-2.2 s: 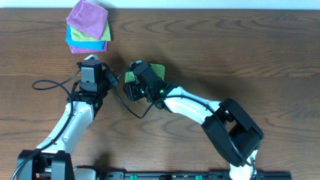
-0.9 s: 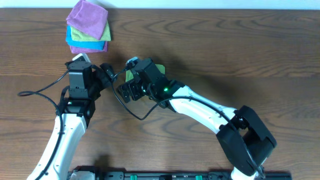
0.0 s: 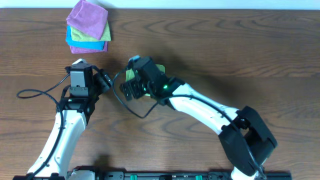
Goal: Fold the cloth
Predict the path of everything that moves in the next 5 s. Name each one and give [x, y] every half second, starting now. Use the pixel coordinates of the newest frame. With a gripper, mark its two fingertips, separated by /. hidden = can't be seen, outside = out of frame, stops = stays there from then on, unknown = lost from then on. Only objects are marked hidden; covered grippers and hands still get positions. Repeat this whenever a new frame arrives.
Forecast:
green cloth: [146, 80] [146, 80] [146, 80] [146, 80] [146, 80] [147, 80] [148, 79] [139, 53] [128, 22] [117, 3] [107, 2]
robot's left gripper: [90, 84]/[107, 74] [87, 87]/[105, 76] [105, 96]/[119, 82] [118, 95]/[129, 79] [131, 95]/[142, 80] [138, 90]/[142, 84] [140, 83]/[141, 83] [141, 69]/[141, 68] [126, 21]/[127, 20] outside outside
robot's right gripper: [121, 87]/[141, 77] [129, 82]/[150, 73] [162, 69]/[186, 63] [192, 80]/[217, 75] [205, 103]/[230, 98] [204, 108]/[228, 102] stops

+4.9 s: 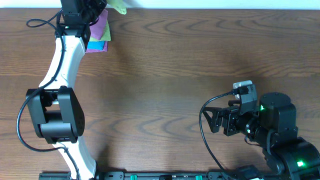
green cloth: [108, 1] [102, 3] [98, 8] [93, 10] [89, 12] [88, 13] [86, 15] [87, 13] stops
robot's left gripper: outside outside [92, 8]/[93, 8] [85, 17]/[85, 16] [81, 20]/[81, 20] [79, 21]/[80, 20] [75, 23]/[78, 21] [73, 25]/[80, 20] [73, 26]/[80, 20] [73, 27]/[76, 24] [69, 30]/[79, 23]

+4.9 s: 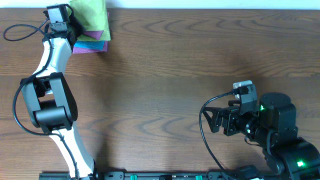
robot's left gripper: [69, 30]/[78, 23] [65, 32]/[76, 25] [61, 35]/[72, 27] [62, 36]/[72, 29] [60, 37]/[71, 30] [57, 38]/[68, 31] [51, 37]/[63, 29] [55, 40]/[67, 32] [48, 24]/[69, 12] [45, 29]/[70, 16] [48, 44]/[80, 39]

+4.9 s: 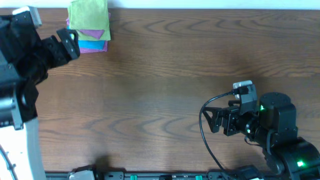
robot's left gripper: [47, 42]/[78, 35] [51, 53]/[85, 51] [56, 83]/[89, 82] [68, 109]/[98, 109] [76, 120]/[103, 119] [77, 123]/[104, 122] [80, 126]/[106, 126] [82, 130]/[107, 129] stops

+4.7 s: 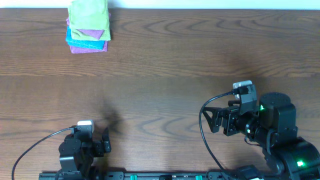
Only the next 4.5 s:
robot's right gripper: [203, 109]/[227, 103] [215, 110]/[241, 107] [223, 114]/[248, 116] [220, 120]/[245, 120] [219, 124]/[244, 122] stops

